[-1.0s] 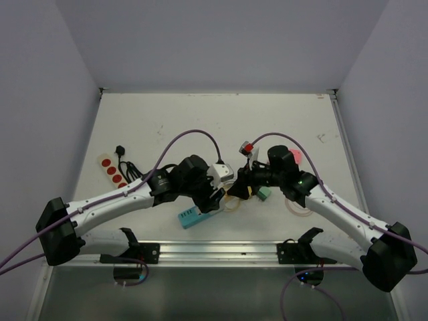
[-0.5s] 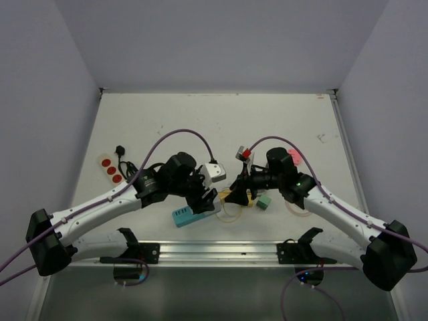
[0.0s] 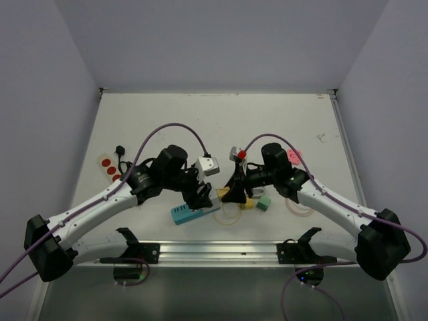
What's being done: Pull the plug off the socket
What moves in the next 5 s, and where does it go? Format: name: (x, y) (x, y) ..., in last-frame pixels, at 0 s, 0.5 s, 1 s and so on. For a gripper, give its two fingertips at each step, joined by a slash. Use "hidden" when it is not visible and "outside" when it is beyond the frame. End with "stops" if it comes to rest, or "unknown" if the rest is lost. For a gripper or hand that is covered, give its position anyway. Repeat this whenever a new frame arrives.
teal and white socket strip: (195, 208) (195, 204) (190, 198) (186, 195) (181, 187) (176, 179) (176, 177) (182, 172) stops
yellow plug with thin yellow cord: (224, 194) (224, 189) (237, 171) (244, 161) (256, 147) (271, 139) (275, 150) stops
bundled white cable: (243, 193) (242, 193) (239, 192) (237, 189) (229, 180) (218, 170) (214, 167) (216, 165) stops
robot's left gripper: (208, 191)/(213, 204) (207, 186)/(212, 200) (199, 180)/(206, 193) (193, 176)/(202, 186) (189, 168)/(200, 176) (175, 161)/(189, 166) (172, 160)/(187, 163) (179, 156)/(193, 158) (168, 145)/(191, 146) (110, 122)/(140, 117) (31, 163)/(61, 150)
robot's right gripper: (222, 200)/(222, 191) (224, 193)/(224, 186) (240, 175)/(241, 169) (244, 165)/(246, 160) (263, 138)/(269, 136) (271, 139)/(277, 141) (275, 147)/(281, 150) (267, 142)/(284, 150) (298, 121)/(322, 129) (346, 136)/(379, 146) (357, 160)/(392, 170)

